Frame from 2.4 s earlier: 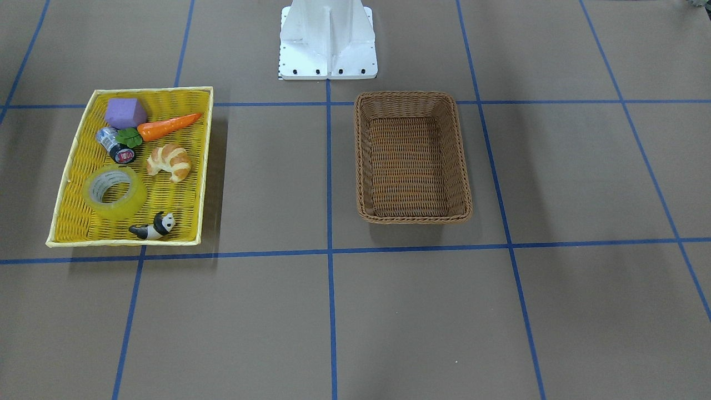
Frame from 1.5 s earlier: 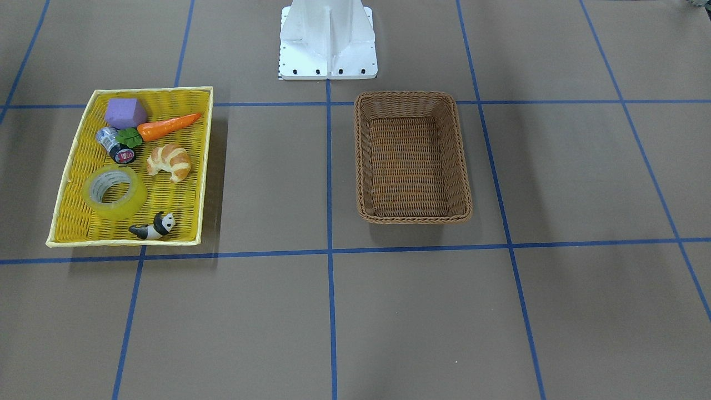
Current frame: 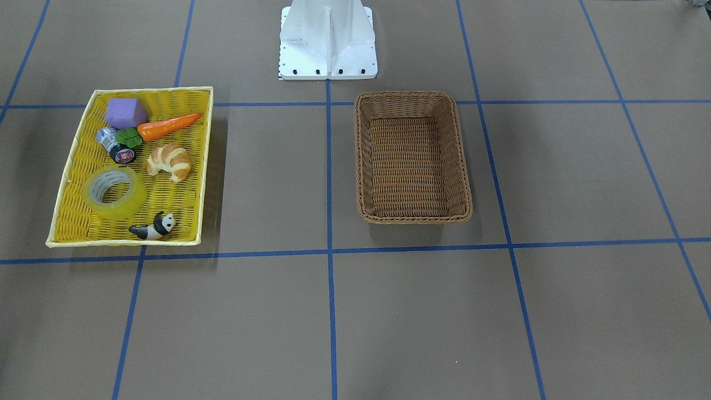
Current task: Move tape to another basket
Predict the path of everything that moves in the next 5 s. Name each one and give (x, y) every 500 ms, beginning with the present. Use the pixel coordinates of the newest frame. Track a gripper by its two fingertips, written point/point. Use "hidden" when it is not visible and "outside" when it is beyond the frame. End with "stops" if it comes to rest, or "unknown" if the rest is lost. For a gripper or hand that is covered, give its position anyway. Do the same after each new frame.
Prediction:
yellow tape roll: (114, 192) (114, 192) (114, 192) (115, 192) (116, 192) (117, 194) (119, 196) (127, 199) (155, 202) (184, 206) (225, 200)
robot's left gripper: outside outside outside outside/(702, 177) outside/(701, 177) outside/(701, 177) outside/(701, 177) outside/(700, 176) outside/(699, 177) (694, 210)/(651, 196) (588, 214)/(548, 197)
robot's right gripper: outside (22, 197)/outside (92, 197)/(43, 210) (106, 197)/(63, 210) (107, 202)/(70, 215) (107, 200)/(76, 212) (98, 204)/(89, 208) (95, 203)/(85, 207) (87, 203)/(76, 207) (131, 212)/(120, 215) (201, 203)/(191, 207)

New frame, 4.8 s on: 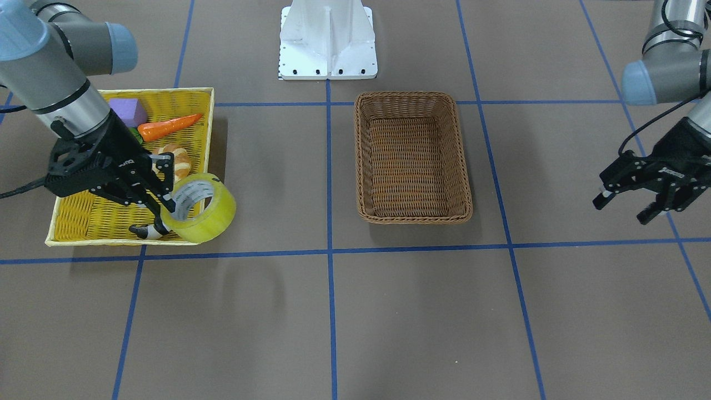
yellow tape roll: (200, 208) (258, 190) (306, 172) (334, 155) (356, 140) (367, 130) (376, 125) (379, 126) (382, 127) (388, 142) (396, 161)
robot's left gripper: (641, 220)/(599, 206) (515, 189)/(477, 169) (442, 149)/(410, 119) (417, 131)/(387, 99) (408, 133)/(378, 102) (402, 135)/(373, 105) (394, 133)/(375, 114) (394, 133)/(377, 117) (399, 135)/(382, 121) (406, 154)/(392, 144) (410, 171)/(397, 161)
robot's right gripper: (172, 210)/(161, 214) (243, 191)/(233, 195) (294, 171)/(284, 176) (322, 153)/(313, 159) (341, 142)/(332, 148) (350, 132)/(342, 138) (351, 129)/(342, 136) (355, 116)/(333, 132) (317, 136)/(273, 160) (190, 196)/(137, 215) (72, 203)/(14, 227)

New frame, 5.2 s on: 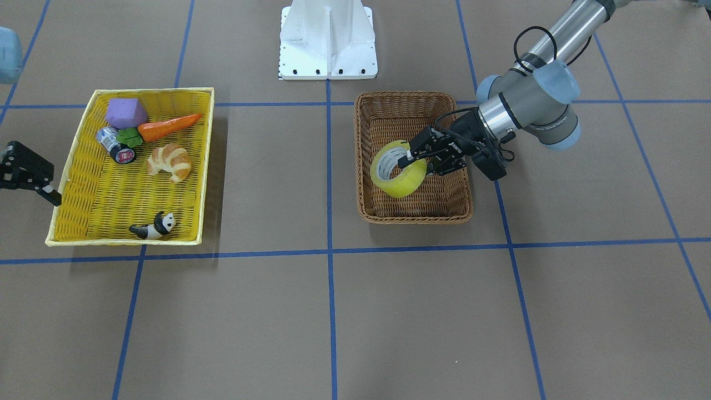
yellow tape roll: (399, 169) (406, 173) (413, 177) (420, 181) stops
robot's left gripper: (414, 176)/(401, 166) (445, 180)/(424, 159) (516, 202)/(494, 180) (628, 233)/(592, 215) outside outside outside outside outside stops
robot's right gripper: (57, 202)/outside (54, 201)/outside (21, 198)/outside outside outside outside outside outside outside outside outside

